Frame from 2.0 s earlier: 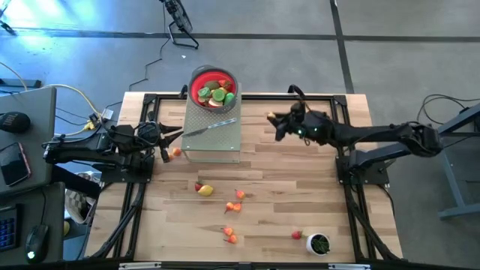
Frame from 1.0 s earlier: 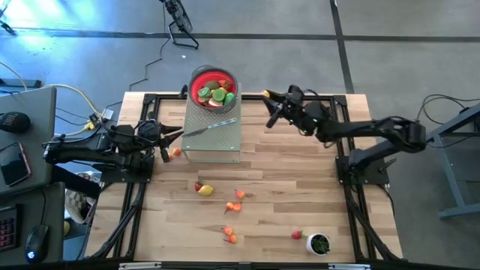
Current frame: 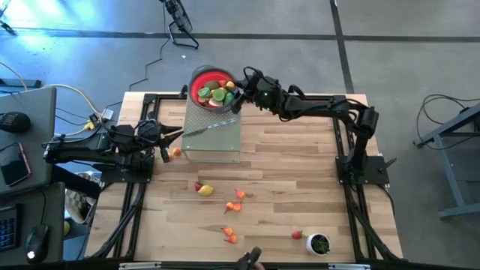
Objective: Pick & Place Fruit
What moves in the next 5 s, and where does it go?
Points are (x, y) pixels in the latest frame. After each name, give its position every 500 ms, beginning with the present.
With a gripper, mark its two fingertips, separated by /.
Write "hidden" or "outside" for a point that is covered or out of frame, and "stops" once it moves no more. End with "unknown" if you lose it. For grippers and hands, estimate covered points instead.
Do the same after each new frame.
robot's left gripper: (183, 128)/(184, 131) (183, 128)/(184, 131) (183, 128)/(184, 132) (184, 132)/(185, 135) (185, 136)/(186, 139) (189, 142)/(190, 145) (195, 154)/(195, 155) (191, 167)/(191, 167) (170, 151)/(170, 151) (163, 143)/(163, 143) (157, 146)/(157, 146)
robot's right gripper: (227, 87)/(230, 83) (227, 87)/(233, 79) (233, 92)/(235, 89) (241, 104)/(241, 104) (261, 107)/(261, 107) (263, 107)/(263, 107) (264, 105)/(264, 105) stops

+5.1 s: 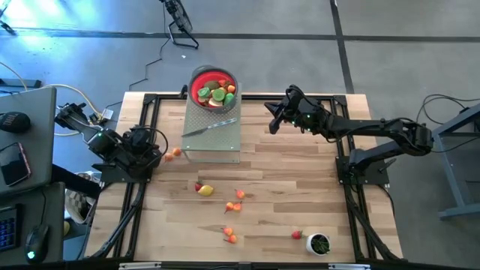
orange toy cherry: (169, 157) (169, 157) (169, 157) hidden hidden hidden hidden hidden (167, 175) stops
robot's left gripper: (159, 146)/(159, 146) (165, 153)/(165, 153) (166, 152)/(166, 152) (168, 150)/(168, 150) (170, 151)/(170, 151) (169, 152)/(169, 152) (168, 155)/(168, 155) (171, 166)/(171, 166) (172, 162)/(172, 162) stops
robot's right gripper: (264, 104)/(264, 104) (263, 107)/(263, 107) (260, 113)/(260, 113) (258, 119)/(258, 119) stops

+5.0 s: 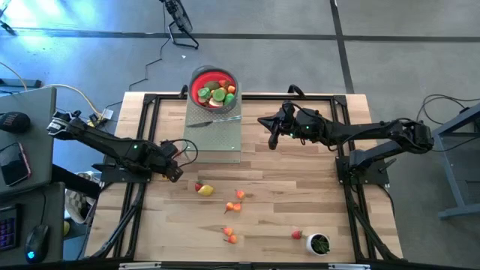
orange toy cherry: (165, 175) hidden hidden hidden hidden hidden hidden hidden (185, 236) (177, 238) (170, 241)
robot's left gripper: (175, 163)/(175, 163) (169, 176)/(169, 176) (166, 172)/(166, 172) (166, 168)/(166, 168) (167, 164)/(167, 164) (170, 174)/(170, 174) (179, 175)/(179, 175) (180, 174)/(180, 174) (175, 176)/(175, 176) (177, 173)/(177, 173) (174, 163)/(174, 163)

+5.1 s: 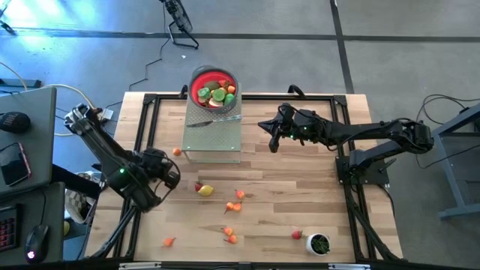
yellow-red toy cherry: (231, 89) (231, 89) (231, 89) (231, 89) (231, 89) (231, 89) (232, 89) (234, 89) (237, 90) (240, 91) (242, 91)
green perforated metal rack: (213, 126) (213, 126) (213, 126) (213, 126) (213, 126) (213, 126) (216, 126) (219, 126) (225, 128) (231, 129) (238, 131)
red and grey colander of fruit: (214, 89) (214, 89) (214, 89) (214, 89) (214, 89) (214, 89) (215, 90) (217, 91) (220, 94) (224, 97) (227, 100)
knife with light blue handle: (214, 121) (214, 121) (214, 121) (214, 121) (214, 121) (214, 121) (216, 122) (220, 123) (226, 125) (233, 127) (241, 127)
robot's left gripper: (172, 164)/(172, 164) (171, 163)/(171, 163) (176, 151)/(176, 151) (178, 146)/(178, 146) stops
robot's right gripper: (258, 124)/(258, 124) (258, 124)/(258, 124) (258, 127)/(258, 127) (249, 150)/(249, 150) (238, 163)/(238, 163) (229, 159)/(229, 159) (235, 152)/(235, 152) (244, 148)/(244, 148) (253, 144)/(253, 144) (261, 140)/(261, 140) (276, 134)/(276, 134)

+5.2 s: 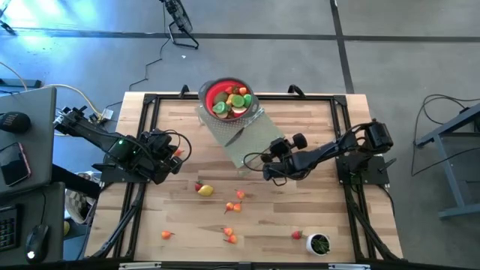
robot's left gripper: (177, 147)/(177, 147) (176, 148)/(176, 148) (177, 148)/(177, 148) (180, 140)/(180, 140) (182, 142)/(182, 142) (176, 144)/(176, 144) (178, 151)/(178, 151) (185, 169)/(185, 169) (191, 186)/(191, 186) (188, 182)/(188, 182) (193, 186)/(193, 186)
robot's right gripper: (276, 135)/(276, 135) (261, 151)/(261, 151) (276, 158)/(276, 158) (286, 153)/(286, 153) (287, 158)/(287, 158) (287, 155)/(287, 155) stops

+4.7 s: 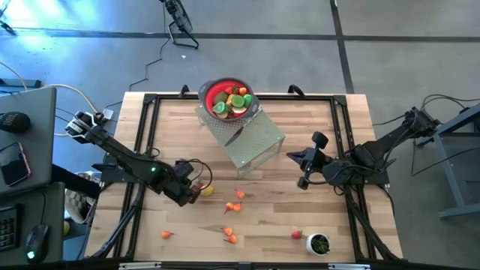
orange toy cherry: hidden hidden hidden hidden hidden hidden hidden hidden (194, 169) (195, 124) (210, 91)
robot's left gripper: (191, 184)/(191, 184) (193, 185)/(193, 185) (185, 184)/(192, 190) (182, 185)/(193, 193) (184, 187)/(195, 195) (186, 189)/(196, 196) (188, 191)/(193, 194) (186, 192)/(190, 195) (191, 173)/(195, 177) (192, 123)/(197, 128) (207, 91)/(211, 95)
robot's right gripper: (287, 154)/(287, 154) (287, 154)/(287, 154) (287, 155)/(287, 155) (287, 155)/(287, 155) (287, 155)/(287, 155) (287, 156)/(287, 156) (287, 156)/(287, 156) (287, 157)/(287, 157) (287, 157)/(287, 157) (286, 155)/(286, 155) (285, 144)/(285, 144)

